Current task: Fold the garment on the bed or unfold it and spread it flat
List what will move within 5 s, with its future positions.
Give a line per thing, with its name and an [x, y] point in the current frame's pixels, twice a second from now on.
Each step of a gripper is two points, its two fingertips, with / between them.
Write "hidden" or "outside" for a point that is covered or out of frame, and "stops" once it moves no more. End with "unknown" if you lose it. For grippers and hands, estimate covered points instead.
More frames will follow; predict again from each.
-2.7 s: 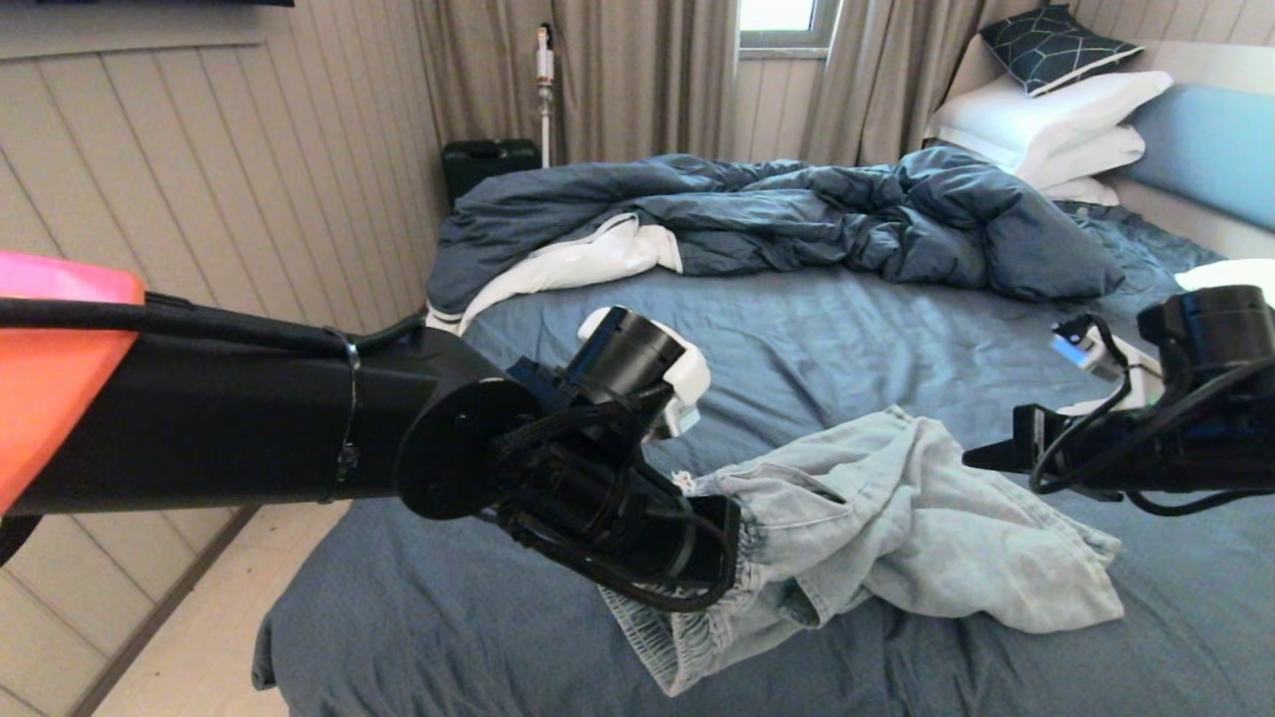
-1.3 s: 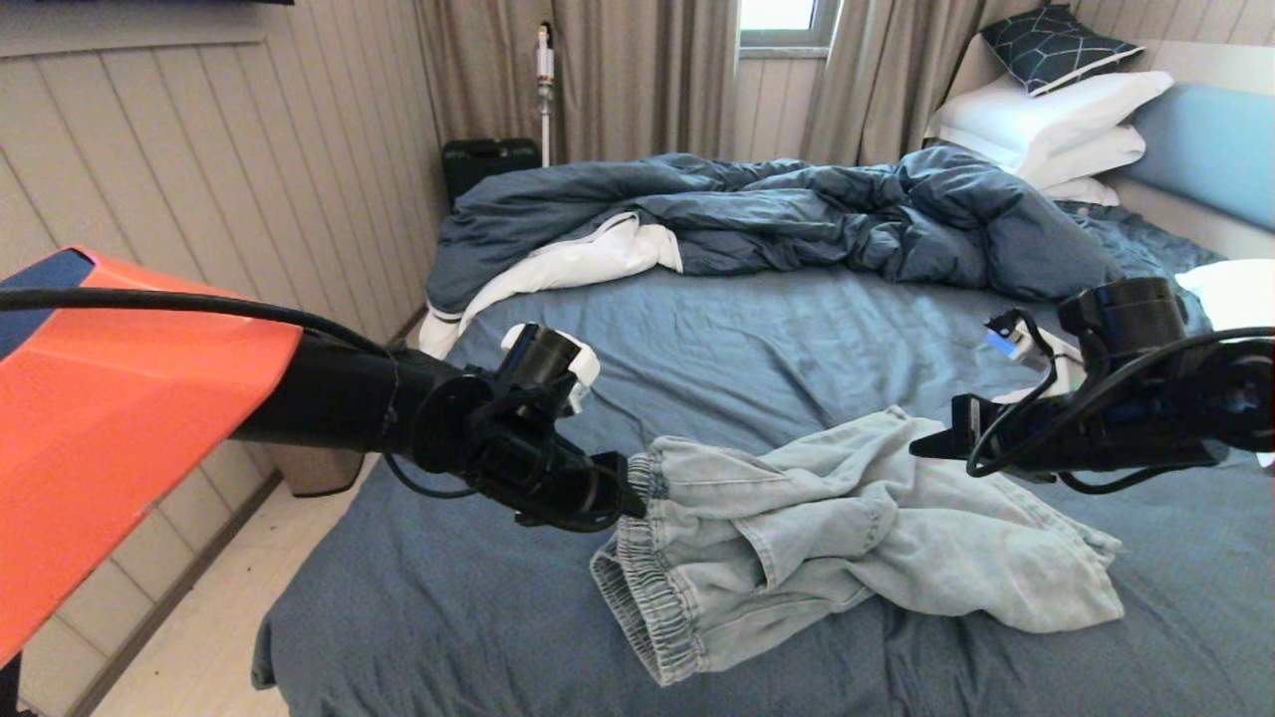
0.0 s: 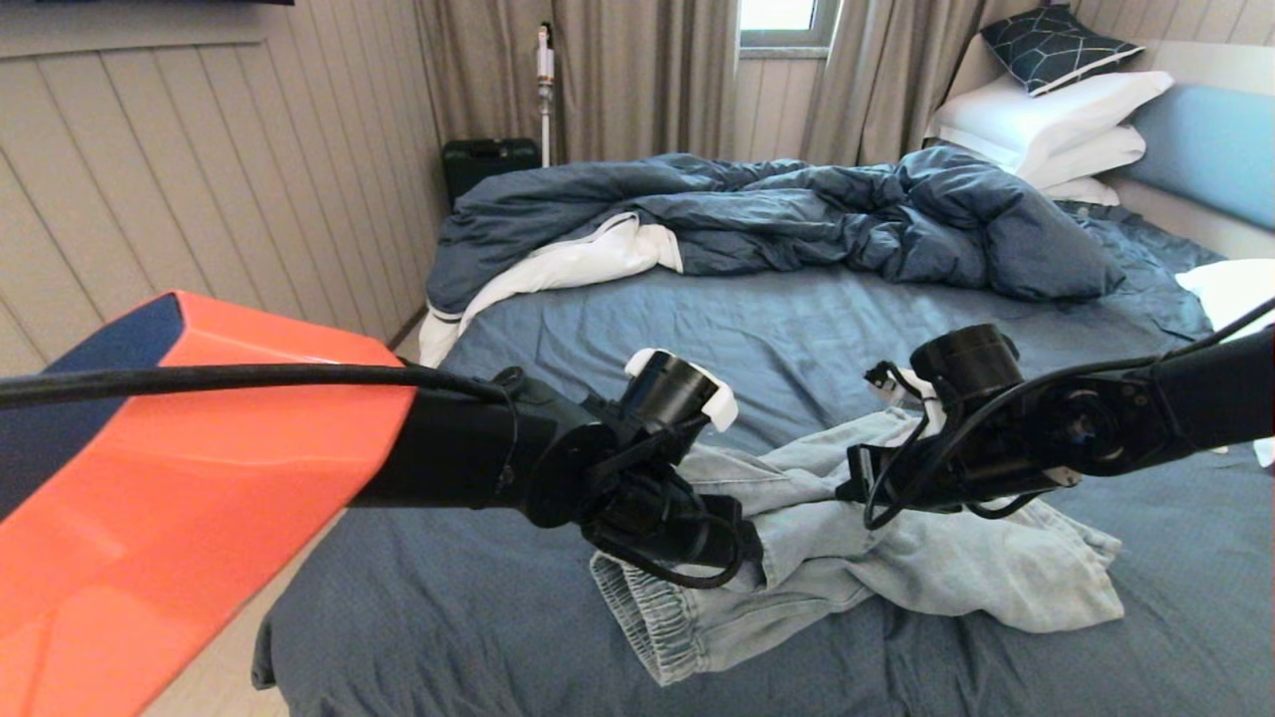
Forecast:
robot's left gripper: [658, 536]/[748, 545] [684, 531]/[689, 532] [668, 571]/[670, 571] [659, 610]/[661, 610] [664, 584]/[666, 585] [693, 532]/[695, 532] [664, 544]/[666, 544] [649, 565]/[651, 565] [615, 564]/[617, 565] [484, 491]/[486, 490] [445, 516]/[447, 516]
robot's right gripper: [844, 493]/[846, 494] [821, 495]/[824, 495] [792, 486]/[794, 486] [777, 427]/[779, 427] [820, 434]/[822, 435] [831, 486]/[834, 487] [787, 475]/[789, 475] [770, 440]/[772, 440] [788, 423]/[790, 423] [960, 412]/[963, 412] [1025, 465]/[1064, 472]

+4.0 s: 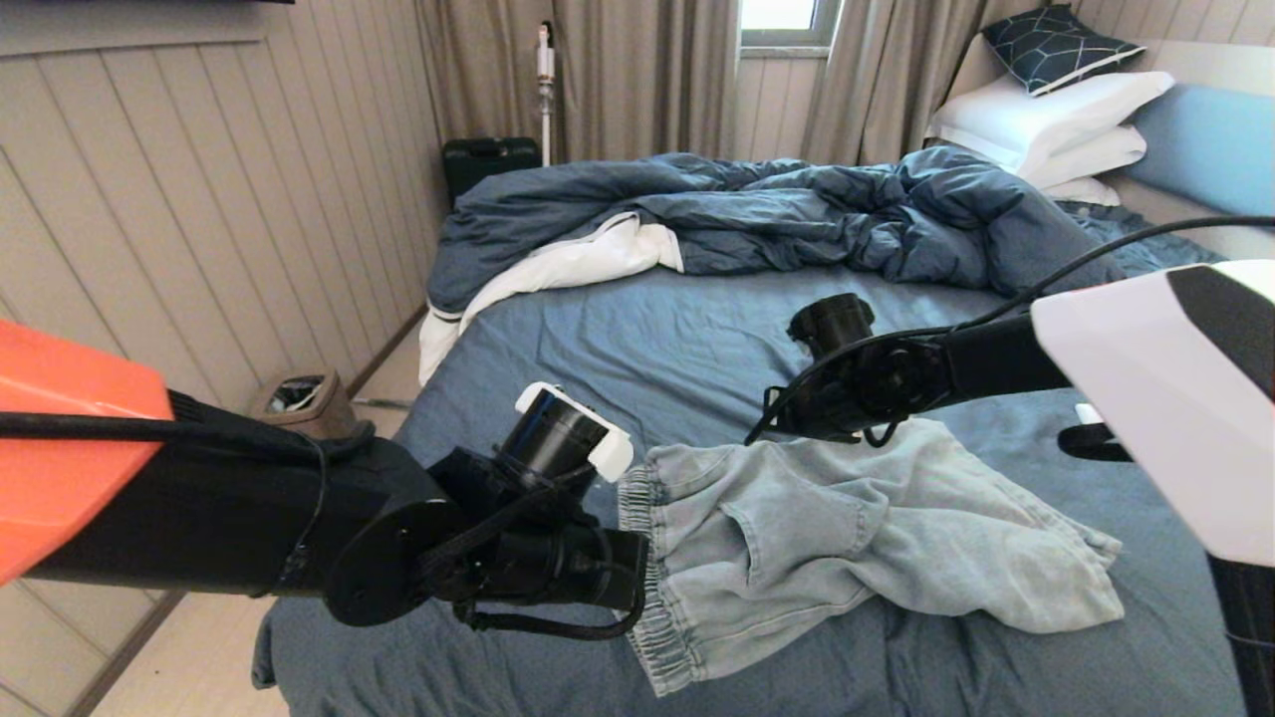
light blue denim shorts: [847, 540] [847, 540] [847, 540] [847, 540] [858, 540] [901, 539] [944, 538] [1001, 534] [1036, 515] [960, 518] [929, 545]
robot's left gripper: [615, 564]/[617, 565] [484, 491]/[486, 490] [445, 516]/[447, 516] [447, 517]/[448, 517] [448, 522]/[450, 521] [449, 528]/[451, 528] [451, 534]/[453, 533] [454, 541]/[456, 540] stops
robot's right gripper: [788, 423]/[790, 423] [960, 412]/[963, 412] [1025, 465]/[1064, 472] [996, 479]/[1060, 484] [939, 495]/[1007, 497] [954, 510]/[989, 512] [1035, 490]/[1043, 491] [1195, 477]/[1204, 479] [1145, 410]/[1154, 411] [901, 400]/[908, 400] [829, 471]/[837, 469]

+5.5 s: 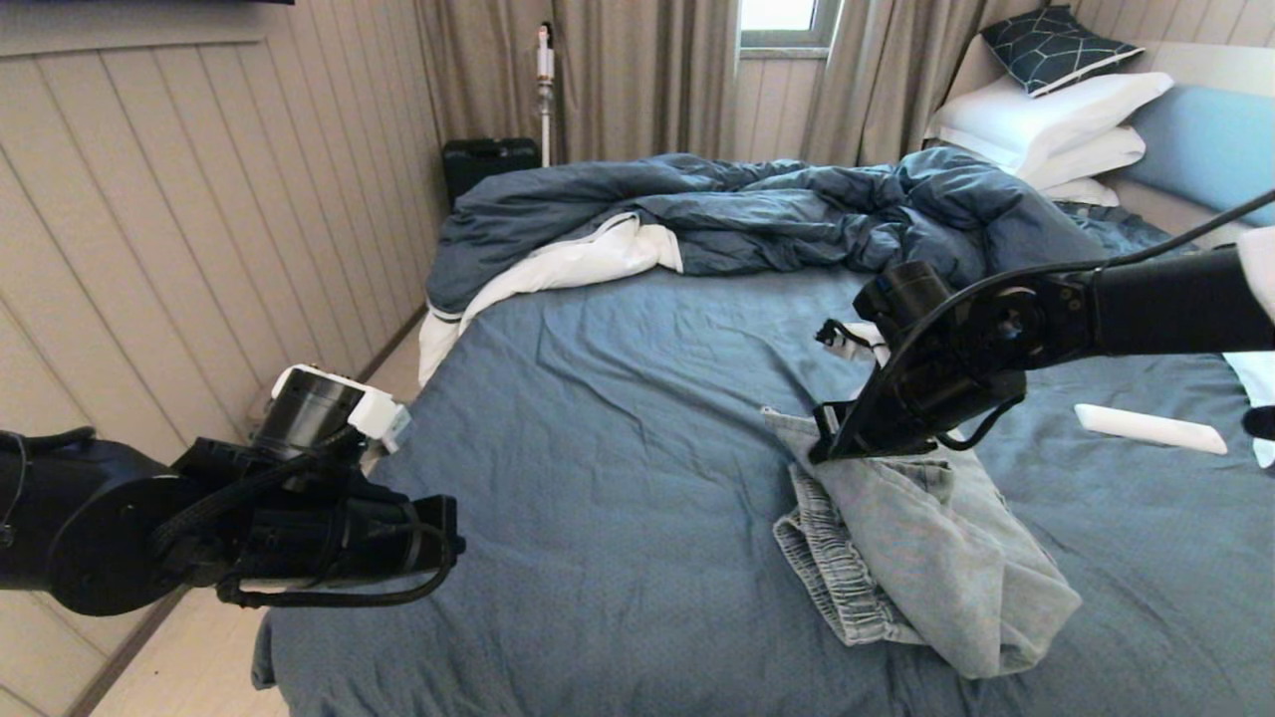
light blue denim shorts: [928, 546] [918, 546] [918, 546] [918, 546] [916, 545] [914, 544] [914, 544] [909, 549] stops
robot's left gripper: [455, 548]/[456, 547] [459, 541]/[461, 541] [455, 544]/[457, 544] [454, 546]/[456, 545] [454, 546]/[456, 546] [455, 548]/[457, 548] [455, 549]/[457, 548] [455, 549]/[457, 549] [452, 542]/[454, 541] [367, 501]/[369, 501] outside
robot's right gripper: [819, 456]/[841, 454] [803, 436]/[863, 431] [842, 409]/[903, 407] [915, 464]/[918, 464] [902, 522]/[905, 522] [933, 461]/[936, 461] [928, 493]/[931, 493] [832, 559]/[834, 558] [845, 567]/[848, 566] [1075, 569]/[1079, 568] outside

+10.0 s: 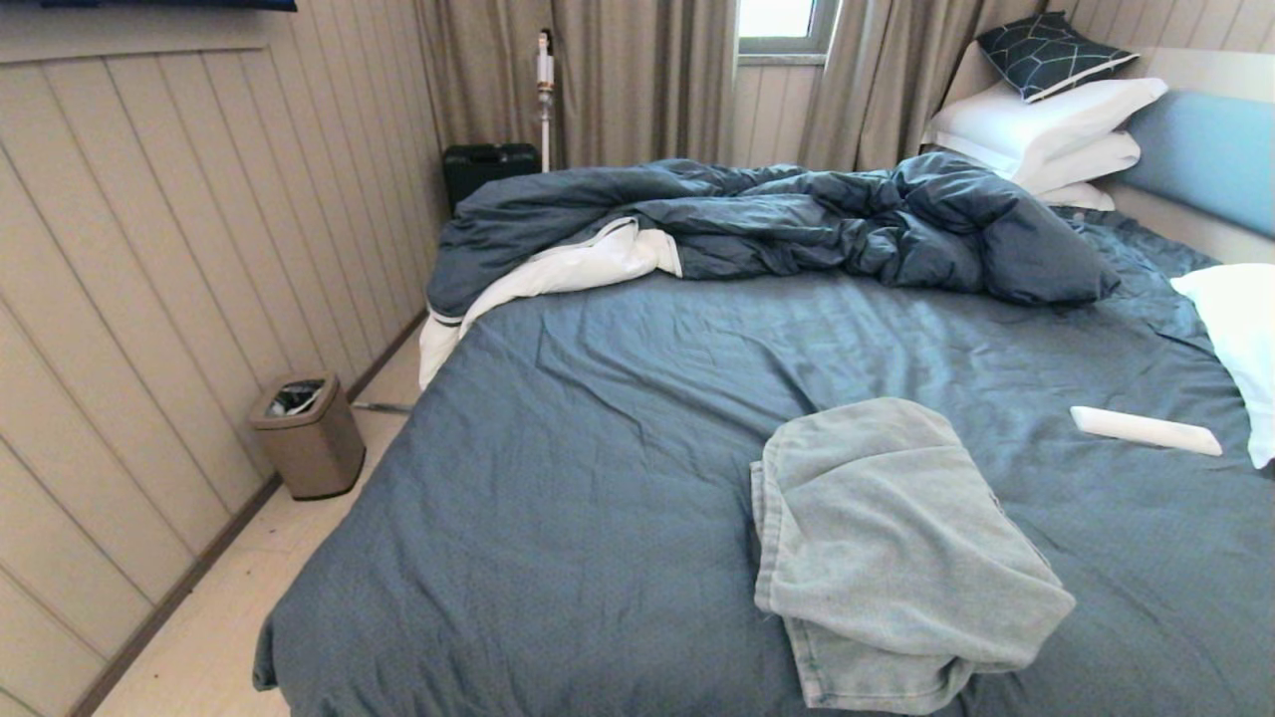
robot's right gripper: outside outside outside outside outside outside [1056, 367]/[1060, 368] [869, 470]/[872, 470] [772, 519]/[816, 505] [739, 567]/[807, 538] [765, 567]/[842, 533]

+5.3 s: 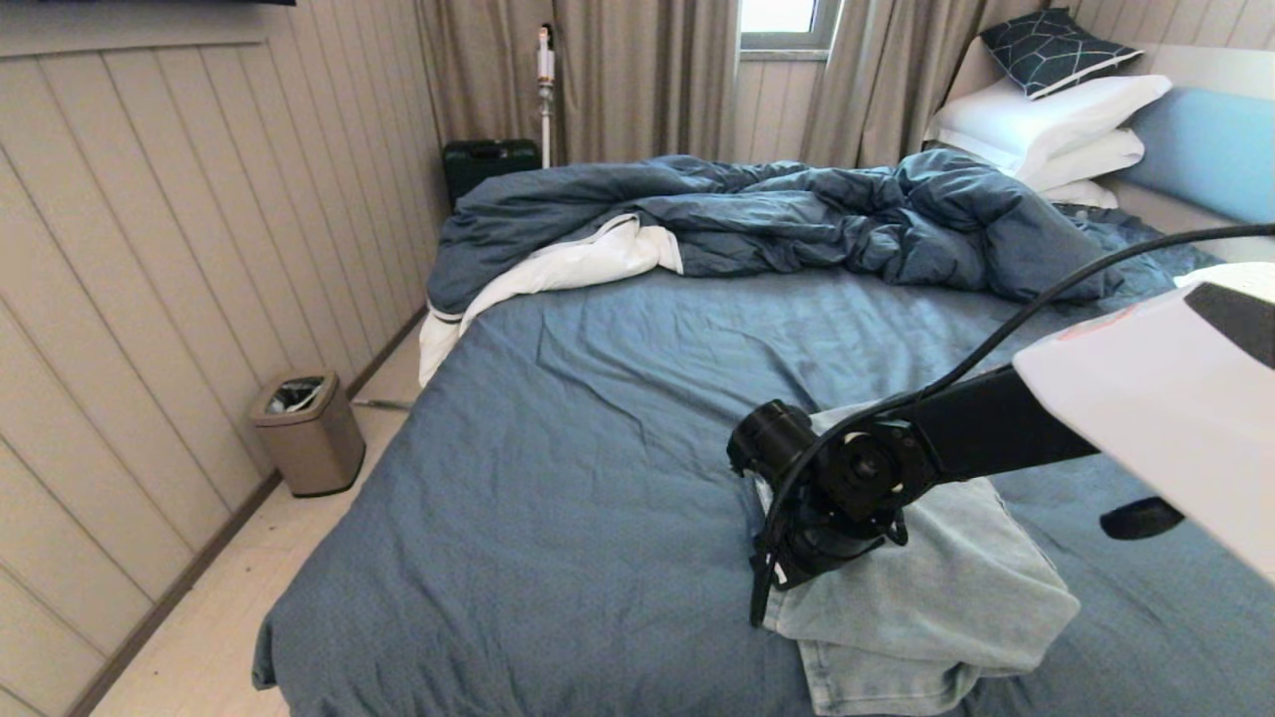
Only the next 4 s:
light blue denim shorts: [904, 558] [907, 558] [919, 545] [929, 518] [901, 486] [822, 439] [750, 370] [716, 311] [826, 306]
robot's right gripper: [770, 578]/[847, 540] [795, 574]/[835, 553] [832, 520]/[841, 517] [893, 422]/[903, 420] [853, 349]/[864, 347] [762, 286]/[774, 285] [662, 220]/[676, 220] [756, 67]/[770, 73] [912, 2]/[924, 9]

